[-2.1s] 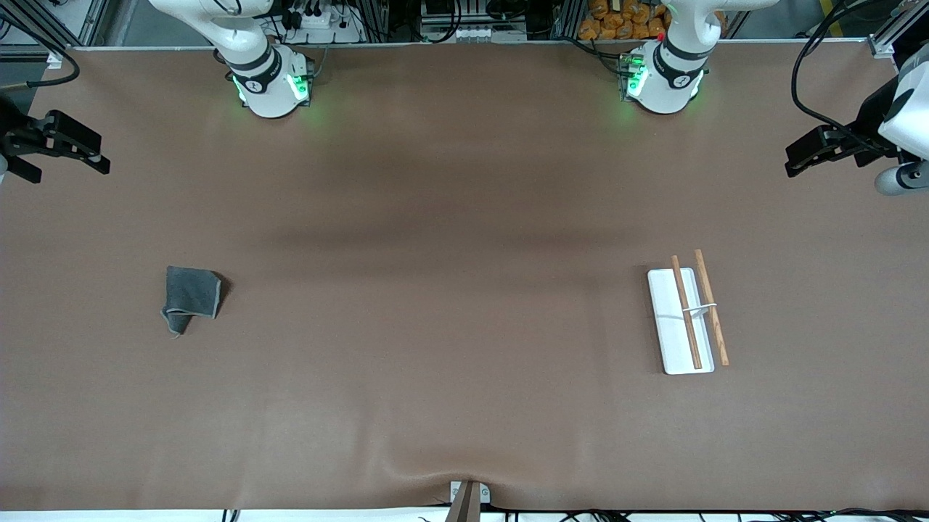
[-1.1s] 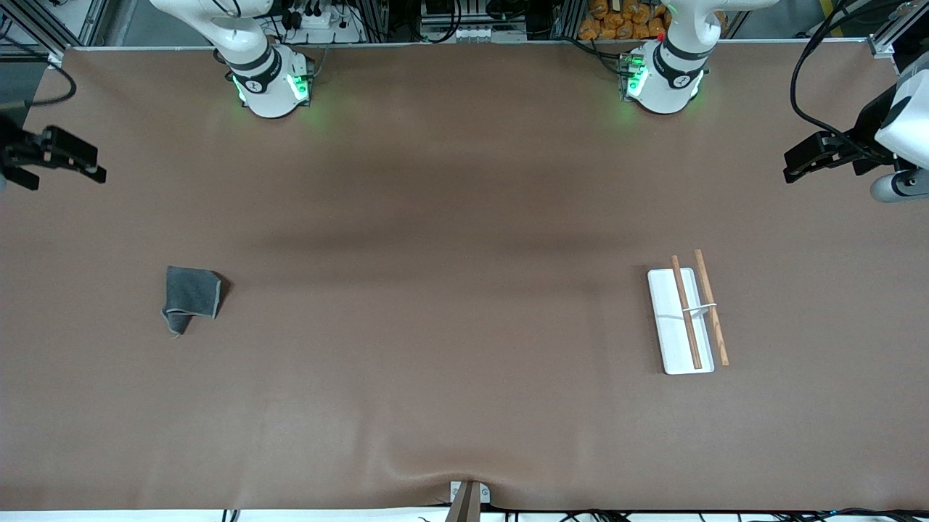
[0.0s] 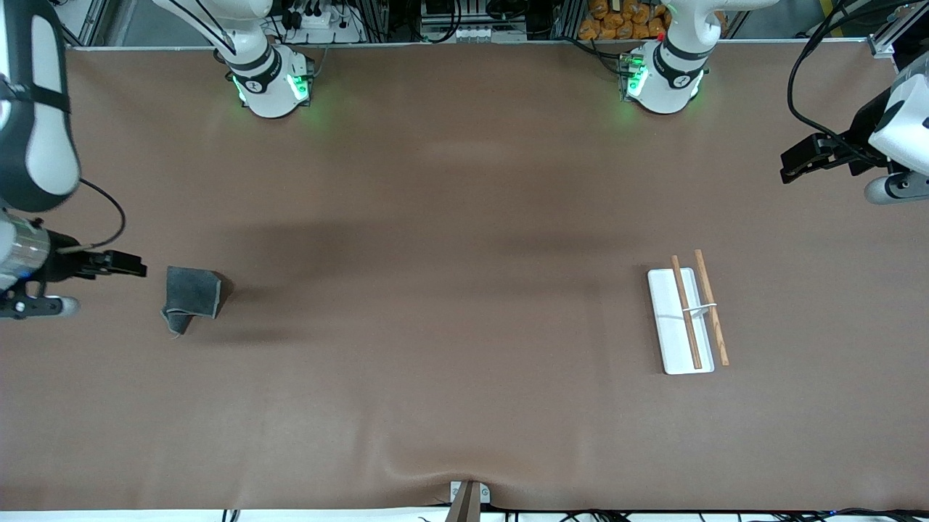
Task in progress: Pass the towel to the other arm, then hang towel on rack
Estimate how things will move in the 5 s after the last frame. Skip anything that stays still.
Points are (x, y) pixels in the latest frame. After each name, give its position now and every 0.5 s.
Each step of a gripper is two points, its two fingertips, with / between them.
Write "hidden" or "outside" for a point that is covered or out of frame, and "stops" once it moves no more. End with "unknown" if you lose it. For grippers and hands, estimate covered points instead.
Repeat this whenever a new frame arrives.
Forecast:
dark gray towel: (190, 296) (190, 296) (190, 296) (190, 296) (192, 296) (199, 294) (254, 290) (356, 266) (403, 257) (439, 251) (465, 251)
robot's left gripper: (785, 178)/(848, 171) (785, 179)/(847, 171) (784, 180)/(846, 173) (782, 182)/(844, 175) (780, 183)/(842, 175) (780, 184)/(841, 177) (778, 186)/(839, 179) (777, 187)/(838, 181) (757, 215)/(816, 211) (710, 276)/(754, 274) (675, 321)/(709, 312)
robot's right gripper: (96, 275)/(143, 272) (126, 308)/(168, 296) (145, 306)/(181, 294) (152, 309)/(180, 297) (170, 303)/(170, 303) (187, 290)/(188, 290) (246, 275)/(247, 275) (326, 253)/(327, 254) (390, 228)/(391, 228) (442, 218)/(442, 219) (450, 230)/(450, 231)

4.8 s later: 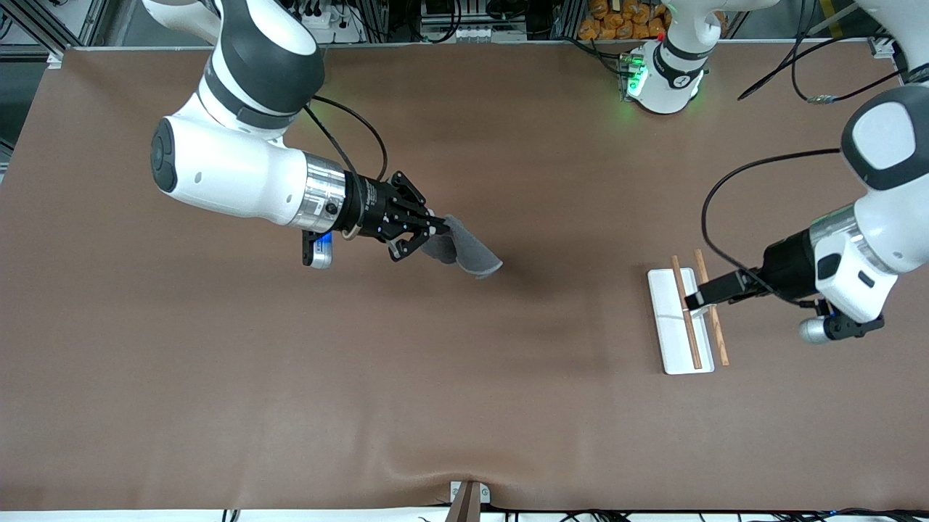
dark gray towel: (462, 248) (470, 255) (479, 262) (481, 263) (483, 264) (483, 264) (482, 264) (478, 261) (488, 276) (500, 291) (511, 305)
robot's left gripper: (689, 304)/(726, 297) (632, 335)/(664, 322) (541, 322)/(572, 299) (516, 318)/(536, 292) (504, 315)/(518, 292) (500, 313)/(511, 292) (495, 310)/(505, 288) (479, 298)/(490, 277) (485, 290)/(488, 284) (490, 289)/(490, 289) (518, 302)/(518, 301)
robot's right gripper: (446, 227)/(446, 228) (452, 235)/(452, 236) (463, 237)/(463, 238) (468, 241)/(468, 242) (471, 239)/(471, 240) (472, 239)/(472, 240) (472, 240)/(472, 241) (472, 240)/(472, 241) (472, 240)/(472, 241) (468, 232)/(466, 256) (451, 210)/(449, 266)

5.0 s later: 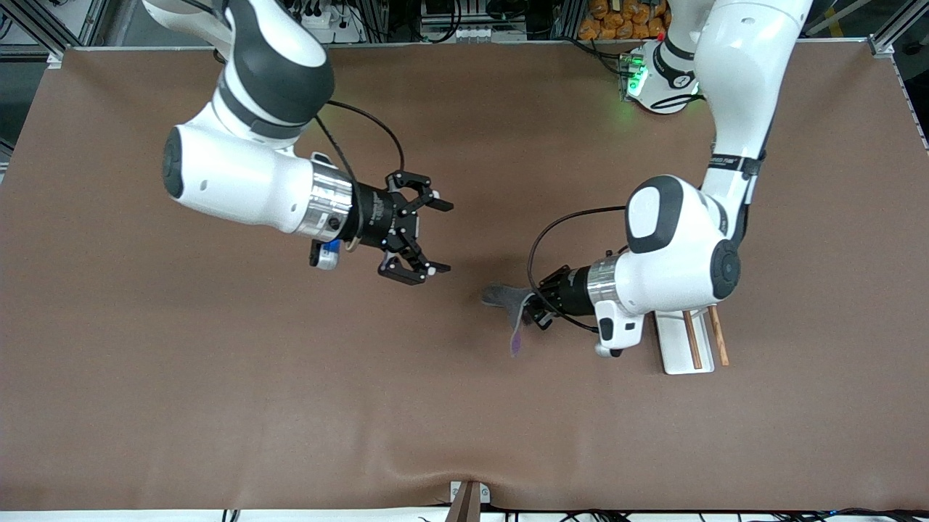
dark gray towel: (511, 306) (570, 305) (629, 305) (668, 306) (691, 308) (704, 309) (708, 310) (711, 310) (711, 310) (708, 310) (694, 309)
robot's left gripper: (519, 302)/(520, 301) (565, 294)/(566, 293) (646, 294)/(647, 294) (698, 301)/(699, 300) (732, 304)/(733, 304) (756, 305)/(756, 305) (770, 305)/(771, 305) (761, 305)/(761, 305) (763, 305)/(764, 304) (759, 305)/(763, 304) (774, 304)/(797, 301)
robot's right gripper: (449, 210)/(447, 267) (359, 196)/(370, 250) (264, 183)/(296, 220) (140, 209)/(189, 220) (51, 219)/(107, 217) (58, 200)/(115, 198) (56, 194)/(116, 195) (60, 186)/(119, 188) stops

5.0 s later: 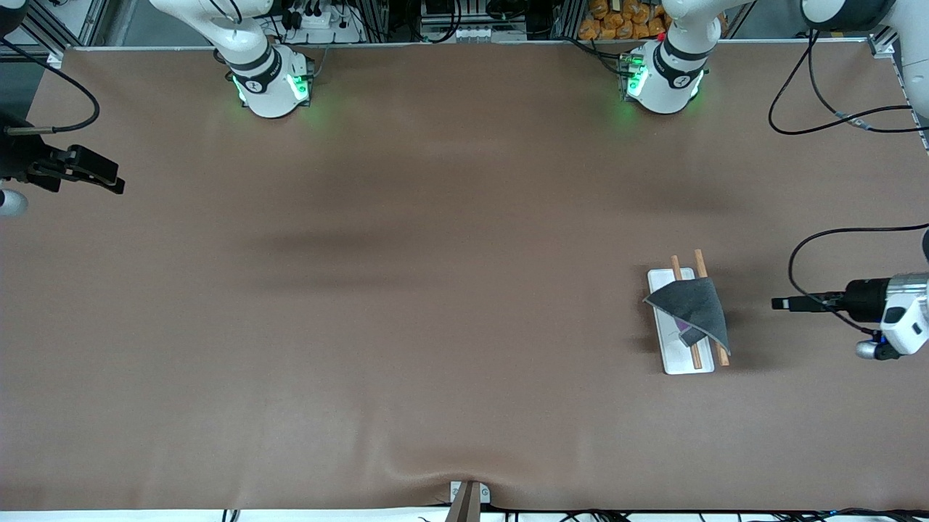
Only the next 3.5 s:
robot's left gripper: (775, 304)/(798, 301) (808, 302)/(843, 303) (814, 282)/(872, 284) (803, 257)/(866, 262) (798, 218)/(862, 216) (800, 203)/(865, 200) (806, 177)/(869, 173) (802, 172)/(864, 168)

